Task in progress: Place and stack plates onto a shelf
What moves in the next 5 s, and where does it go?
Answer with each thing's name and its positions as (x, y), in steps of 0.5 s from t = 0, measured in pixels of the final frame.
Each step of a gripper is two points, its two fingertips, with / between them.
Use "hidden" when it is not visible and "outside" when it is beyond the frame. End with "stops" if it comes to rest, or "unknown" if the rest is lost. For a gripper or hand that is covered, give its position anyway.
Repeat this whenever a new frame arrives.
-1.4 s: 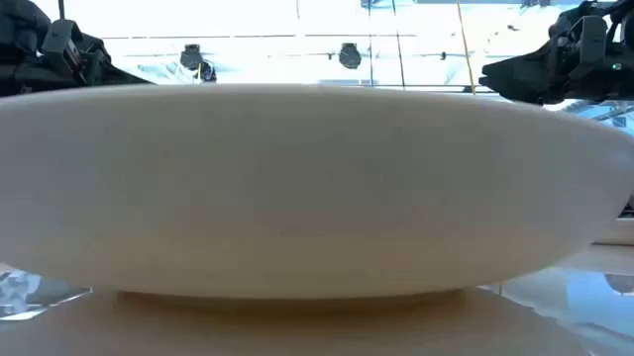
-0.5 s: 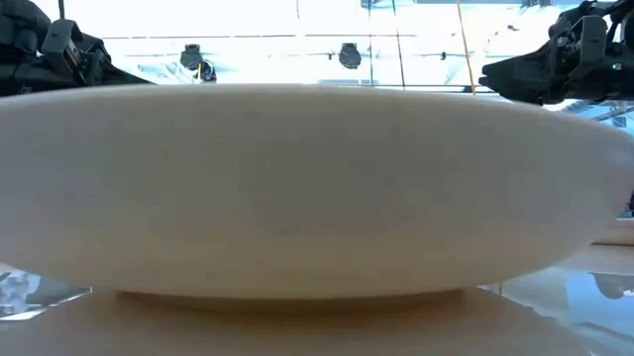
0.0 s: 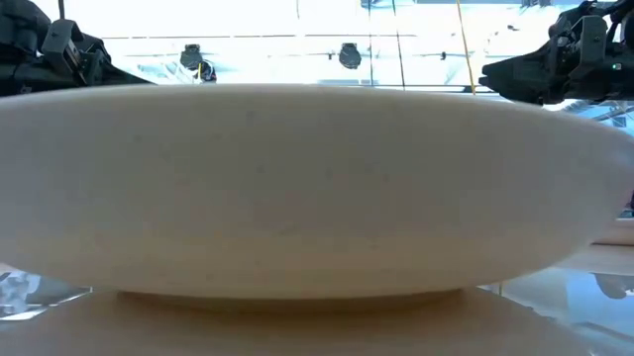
robot's right gripper: (482, 83)/(476, 91) (482, 83)/(476, 91) (482, 83)/(476, 91) (483, 65)/(477, 74) (493, 26)/(487, 38) (486, 33)/(483, 41) (453, 93)/(452, 97) (459, 177)/(461, 176) (474, 192)/(480, 187) (494, 211)/(499, 204) (496, 221)/(498, 218)

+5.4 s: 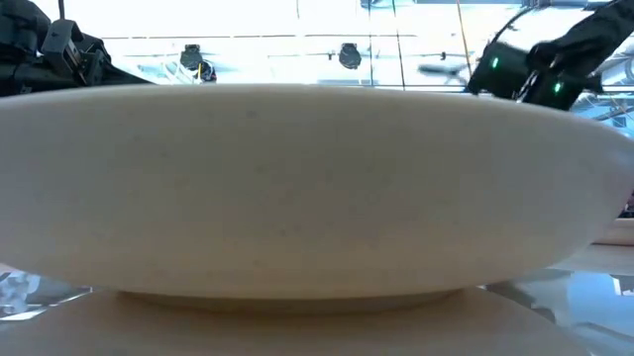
green plate: hidden (449, 77) (332, 53) hidden hidden hidden hidden hidden hidden hidden hidden
robot's left gripper: (166, 103)/(161, 90) (166, 103)/(161, 90) (166, 103)/(161, 90) (166, 104)/(161, 90) (166, 104)/(161, 90) (166, 103)/(161, 90) (166, 103)/(161, 90) (166, 101)/(162, 88) (166, 63)/(159, 46) (164, 55)/(158, 39) (178, 64)/(175, 51)
robot's right gripper: (474, 190)/(474, 190) (423, 49)/(423, 49) (315, 32)/(315, 32) (273, 110)/(273, 110) (272, 127)/(272, 126) (276, 103)/(277, 103) outside/(361, 2) (440, 19)/(433, 26) stops

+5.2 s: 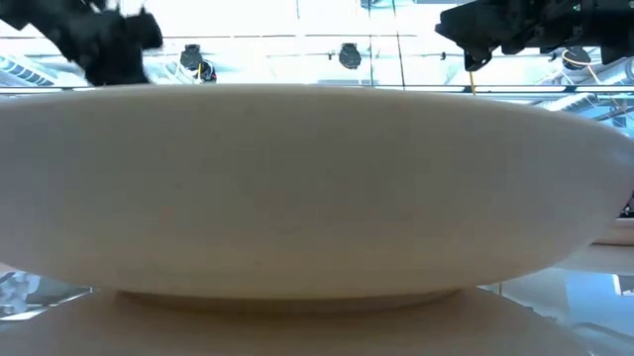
orange plate: hidden hidden hidden hidden hidden (203, 82) (274, 39) hidden hidden hidden hidden
robot's left gripper: (168, 124)/(166, 116) (130, 199)/(128, 201) (136, 204)/(136, 208) (132, 224)/(133, 229) (134, 225)/(134, 225) (182, 117)/(182, 117) (248, 57)/(248, 57) (252, 111)/(253, 111) (261, 114)/(262, 113) (255, 118)/(260, 116) (293, 104)/(297, 102)

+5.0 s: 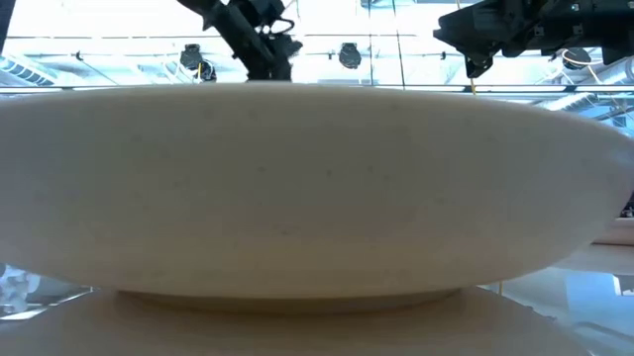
robot's left gripper: (293, 108)/(296, 106) (278, 146)/(282, 146) (266, 130)/(269, 129) (299, 37)/(302, 34) outside (234, 10)/(234, 10) (233, 22)/(233, 21) (233, 30)/(233, 30) (233, 38)/(233, 37) stops
robot's right gripper: (439, 22)/(433, 32) (440, 27)/(434, 36) (440, 29)/(434, 38) (441, 32)/(434, 41) (440, 20)/(433, 30) (480, 53)/(472, 63) (501, 112)/(494, 120) (515, 167)/(509, 171) (530, 191)/(527, 194) (531, 209)/(529, 211) (551, 228)/(549, 229)

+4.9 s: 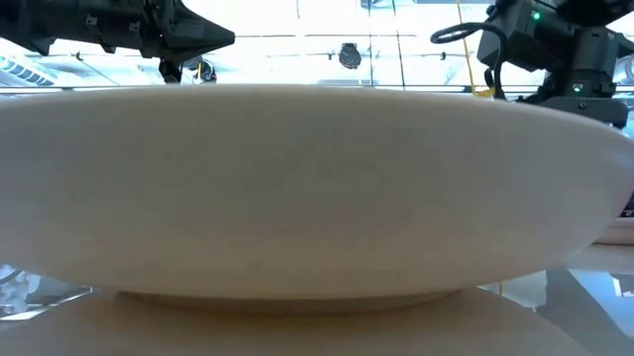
pale pink plate: (610, 231) (611, 229) (606, 220) (488, 87) (371, 0) (306, 24) (276, 80) hidden hidden hidden hidden
robot's right gripper: (542, 220)/(540, 222) (550, 230)/(550, 230) (553, 214)/(552, 215) (502, 42)/(502, 42) outside (298, 8)/(298, 8) (278, 91)/(278, 91) (272, 100)/(272, 100) (271, 99)/(272, 99) (271, 99)/(272, 98) (272, 74)/(275, 72)

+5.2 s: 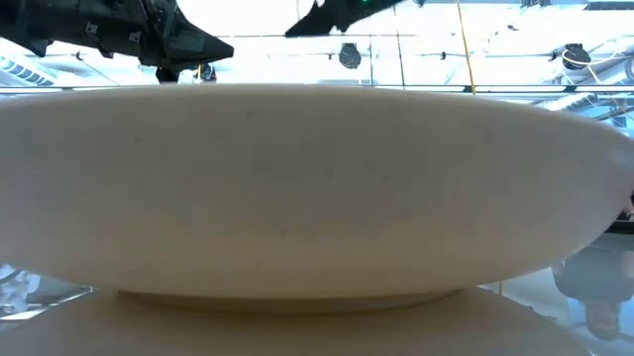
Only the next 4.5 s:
robot's left gripper: (232, 53)/(232, 52) (199, 128)/(199, 128) (171, 157)/(171, 157) (154, 187)/(157, 192) (136, 216)/(138, 225) (139, 219)/(140, 228) (137, 227)/(137, 227) (149, 199)/(149, 202) (144, 203)/(145, 213) (144, 218)/(144, 224)
robot's right gripper: (287, 34)/(289, 34) outside outside outside outside outside outside outside outside outside

